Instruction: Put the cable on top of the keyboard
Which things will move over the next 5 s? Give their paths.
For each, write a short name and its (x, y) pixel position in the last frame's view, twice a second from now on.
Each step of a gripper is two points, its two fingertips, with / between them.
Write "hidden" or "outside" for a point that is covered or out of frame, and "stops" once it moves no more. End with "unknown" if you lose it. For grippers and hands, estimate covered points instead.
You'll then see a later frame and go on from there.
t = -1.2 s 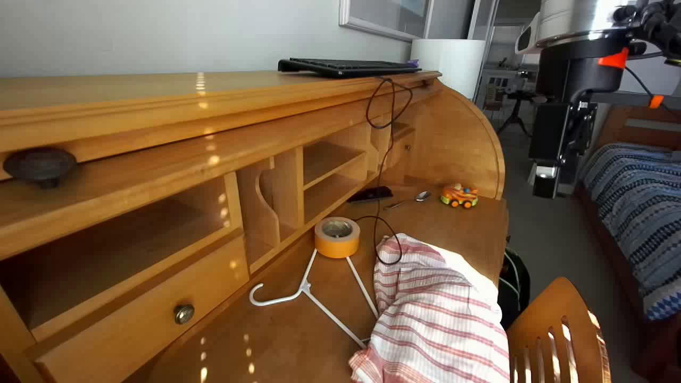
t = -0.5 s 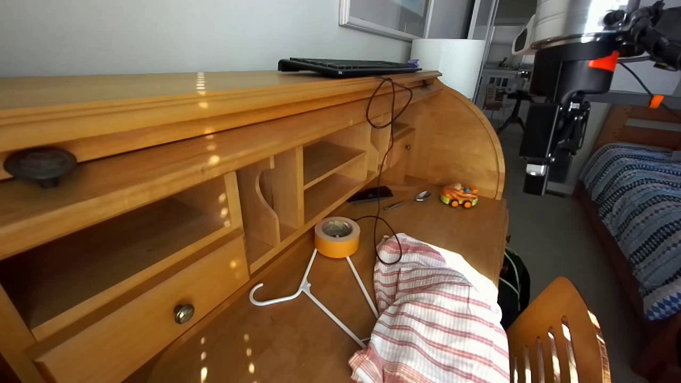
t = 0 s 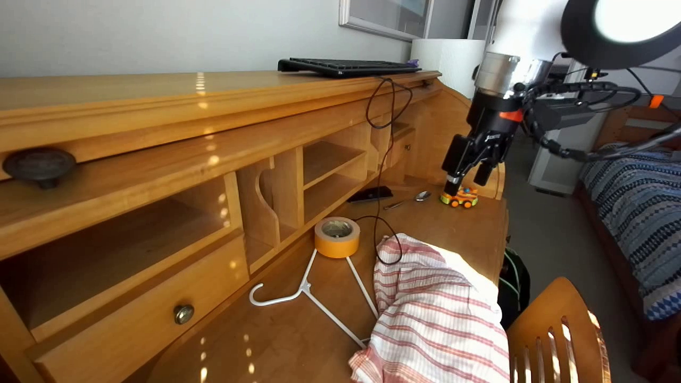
black keyboard cable: (384, 162) (384, 162) (384, 162) (384, 162) (384, 162) (384, 163) (383, 165) (379, 161) (378, 157) (394, 164) (410, 170)
gripper: (477, 184)/(451, 194) (445, 193)/(418, 204) (433, 185)/(406, 195) (405, 206)/(377, 217) (382, 212)/(355, 224) (388, 217)/(360, 229) (388, 223)/(370, 230) (375, 218)/(373, 219) (375, 207)/(373, 207) (404, 193)/(402, 194) (439, 183)/(438, 183)

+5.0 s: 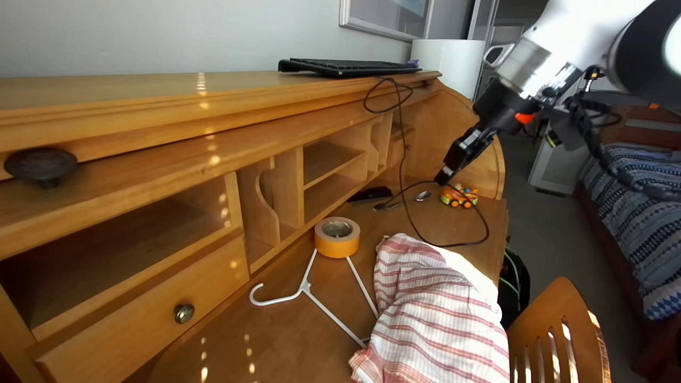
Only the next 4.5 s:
black keyboard cable: (410, 170) (424, 127) (416, 81) (392, 63) (375, 68) (364, 76) (363, 85) stops
gripper: (439, 183)/(438, 183) (463, 93)/(463, 92) outside outside outside outside (329, 34)/(328, 32) (329, 33)/(313, 18) (354, 10)/outside outside

